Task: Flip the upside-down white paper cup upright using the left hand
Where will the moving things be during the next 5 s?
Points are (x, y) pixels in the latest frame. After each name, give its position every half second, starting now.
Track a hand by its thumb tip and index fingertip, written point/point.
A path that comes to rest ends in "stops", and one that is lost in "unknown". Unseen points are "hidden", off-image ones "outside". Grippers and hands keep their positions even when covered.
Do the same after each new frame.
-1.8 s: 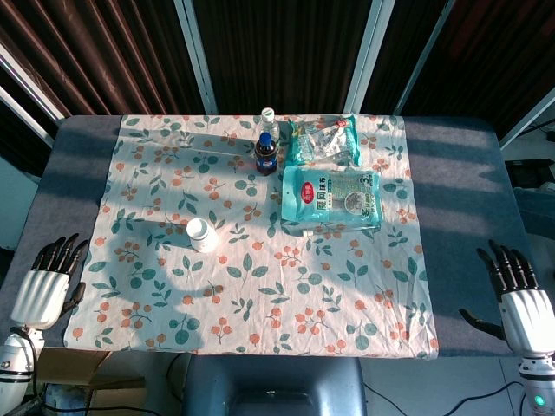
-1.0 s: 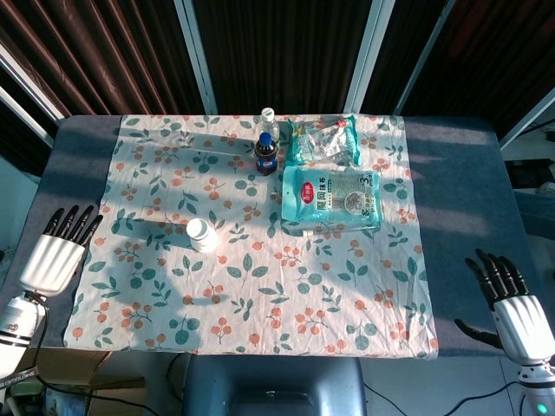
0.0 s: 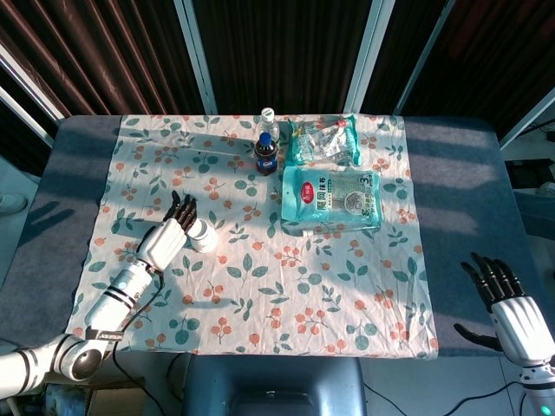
left robot hand: (154, 228)/(174, 192) (169, 236)/(188, 201) (183, 237)/(199, 205) (182, 240)/(197, 208) (186, 240)/(194, 215) (190, 241)/(186, 227) (188, 245)/(176, 226) (193, 253)/(206, 223) (189, 259)/(211, 221) (187, 257)/(207, 222) (190, 256)/(212, 224)

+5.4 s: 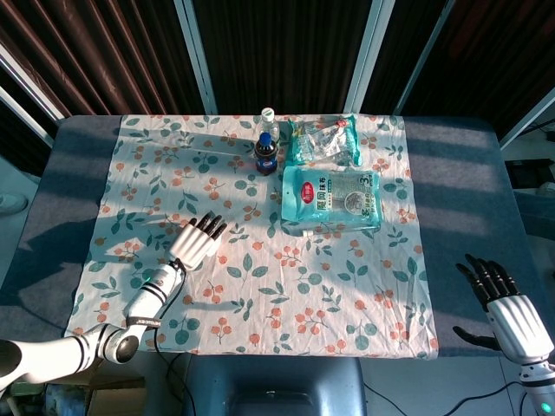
white paper cup: (204, 240) (204, 240) (206, 241) (216, 237) (214, 225) (209, 230) (205, 231) (201, 230) stops
left robot hand: (199, 258)/(225, 225) (200, 258)/(223, 225) (206, 256)/(223, 225) (216, 248)/(226, 213) (214, 236)/(217, 195) (210, 242)/(213, 204) (203, 245)/(208, 207) (183, 242)/(192, 205) (138, 235)/(152, 196) (96, 251)/(105, 210) (82, 274)/(87, 232)

